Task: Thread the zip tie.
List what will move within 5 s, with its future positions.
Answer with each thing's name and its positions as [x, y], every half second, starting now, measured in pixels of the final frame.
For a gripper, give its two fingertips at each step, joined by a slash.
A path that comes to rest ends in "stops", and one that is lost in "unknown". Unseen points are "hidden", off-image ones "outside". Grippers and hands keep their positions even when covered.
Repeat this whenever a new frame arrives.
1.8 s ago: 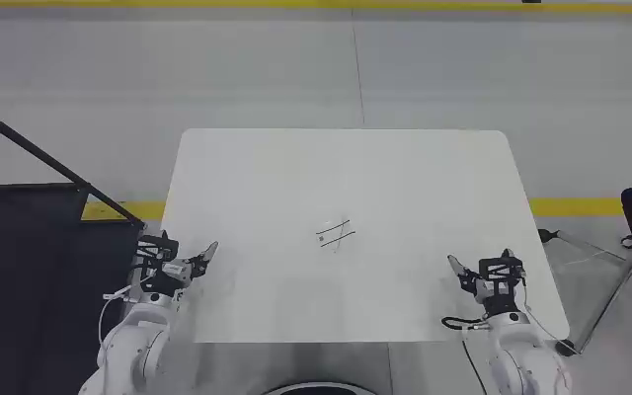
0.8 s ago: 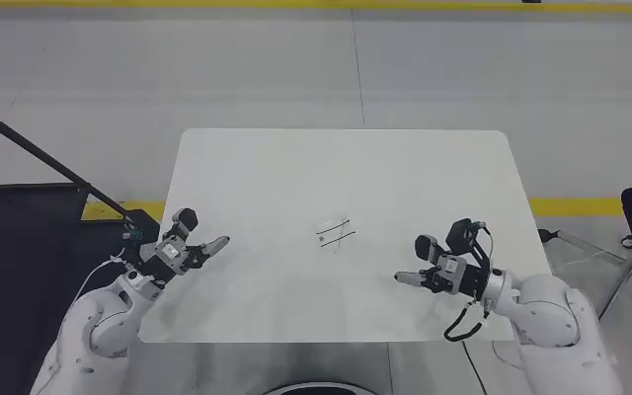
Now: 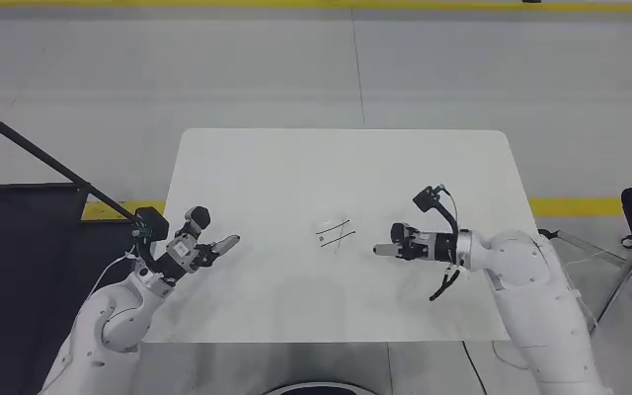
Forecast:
robot's left gripper: [201, 208]/[238, 240] [200, 208]/[238, 240] [200, 208]/[238, 240] [200, 208]/[238, 240] [200, 208]/[238, 240] [200, 208]/[238, 240] [209, 203]/[244, 240] [229, 203]/[256, 251] [237, 205]/[262, 256] [277, 205]/[290, 258] [288, 214]/[301, 270]
robot's right gripper: [374, 250]/[393, 232] [357, 230]/[379, 223] [352, 227]/[363, 226] [349, 229]/[357, 228] [348, 230]/[354, 229] [353, 225]/[353, 225] [354, 231]/[354, 231] [353, 240]/[353, 240] [350, 240]/[351, 240] [342, 238]/[343, 238] [338, 240]/[338, 240]

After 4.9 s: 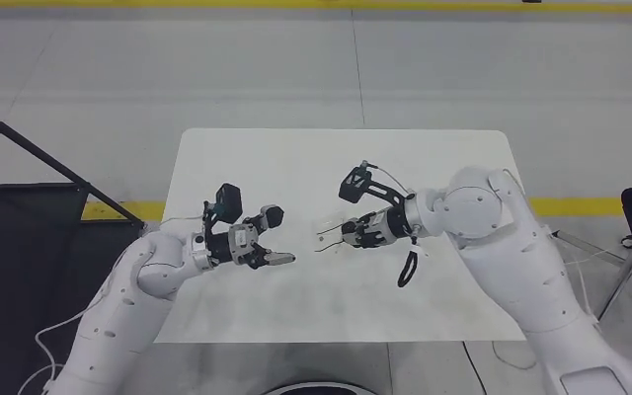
black zip tie: [333, 244] [325, 247] [318, 250] [315, 251] [314, 252] [307, 241] [299, 221] [299, 212] [300, 199] stops
robot's left gripper: [280, 208]/[293, 262] [304, 217]/[312, 271] [319, 233]/[322, 259] [322, 239]/[324, 256] [323, 248]/[323, 248] [318, 237]/[318, 238] [306, 214]/[306, 214] [303, 192]/[303, 193] [303, 188]/[303, 188] stops
robot's right gripper: [342, 239]/[342, 238] [329, 244]/[329, 244] [325, 244]/[326, 244] [325, 245]/[325, 244] [324, 245]/[325, 245] [324, 246]/[331, 226] [337, 243]/[352, 203] [324, 238]/[346, 201] [316, 239]/[336, 207] [300, 239]/[319, 210] [293, 225]/[303, 213]

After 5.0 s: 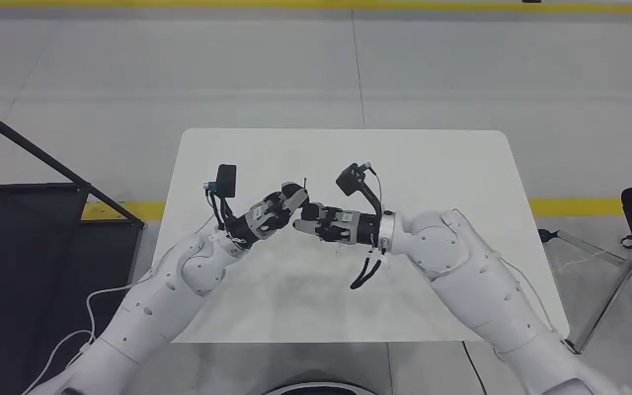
black zip tie: [304, 199] [304, 200] [304, 201] [305, 203] [307, 203] [306, 206] [305, 207] [303, 207] [298, 205] [293, 203] [290, 203]
robot's left gripper: [306, 188]/[306, 189] [306, 188]/[306, 189] [304, 185]/[306, 191] [303, 183]/[305, 192] [305, 188]/[307, 199] [310, 190]/[311, 199] [310, 190]/[311, 197] [310, 189]/[311, 196] [310, 192]/[310, 193] [305, 188]/[305, 188] [293, 183]/[293, 183]
robot's right gripper: [293, 225]/[303, 213] [297, 218]/[297, 218] [298, 221]/[298, 221] [298, 223]/[298, 223] [298, 224]/[299, 224] [297, 226]/[297, 226] [296, 227]/[296, 226] [296, 227]/[296, 226] [296, 226]/[296, 226] [298, 228]/[309, 214] [331, 231]/[362, 210]

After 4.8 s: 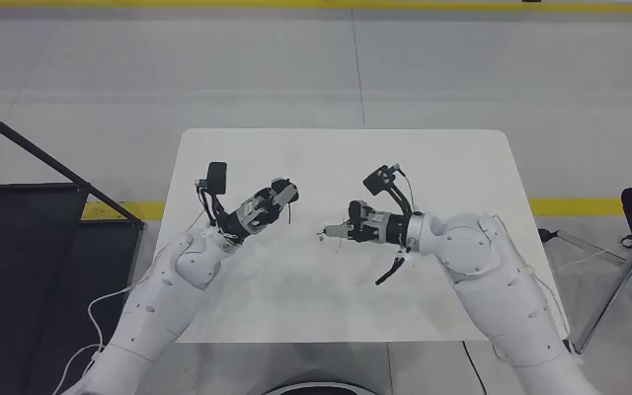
black zip tie: [289, 201] [291, 206] [293, 210] [295, 212] [298, 214] [298, 214] [298, 214] hidden hidden hidden hidden
black zip tie: [334, 227] [334, 227] [334, 227] [334, 227] [334, 227] [335, 226] [338, 224] [350, 221] [352, 219] [348, 217] [343, 215]
robot's left gripper: [295, 184]/[295, 184] [295, 184]/[295, 185] [302, 196]/[302, 196] [305, 199]/[305, 199] [305, 199]/[305, 199] [305, 199]/[305, 199] [306, 198]/[306, 199] [311, 205]/[312, 205] [311, 205]/[311, 205] [306, 207]/[307, 207] [306, 206]/[306, 207]
robot's right gripper: [325, 232]/[351, 209] [330, 232]/[365, 210] [334, 230]/[374, 212] [343, 218]/[354, 213] [343, 217]/[351, 214] [344, 216]/[347, 215] [348, 207]/[348, 207] [371, 207]/[371, 207] [375, 210]/[375, 210] [371, 207]/[372, 207] [365, 207]/[365, 207]

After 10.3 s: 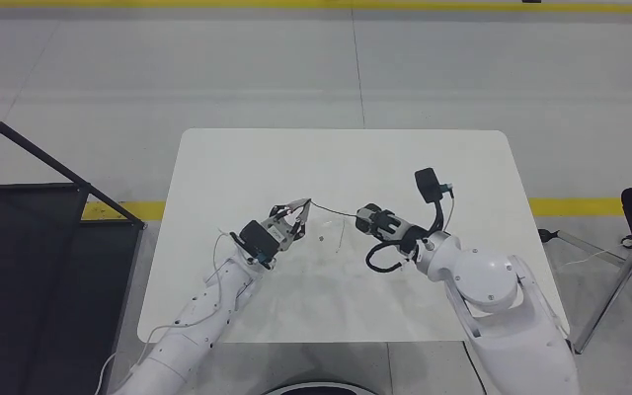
black zip tie: [335, 212] [337, 213] [338, 211] [338, 210] [338, 213] [339, 215] [337, 213] [334, 208] [331, 203] [328, 197] [329, 197]
robot's left gripper: [310, 197]/[311, 197] [313, 198]/[313, 199] [313, 198]/[314, 199] [314, 199]/[314, 199] [308, 191]/[308, 192] [306, 182]/[306, 182] stops
robot's right gripper: [358, 210]/[358, 210] [359, 211]/[359, 212] [359, 209]/[359, 209] [359, 208]/[359, 208] [361, 211]/[362, 211] [362, 213]/[363, 213] [362, 213]/[362, 213] [356, 206]/[356, 207] [352, 200]/[353, 200] stops

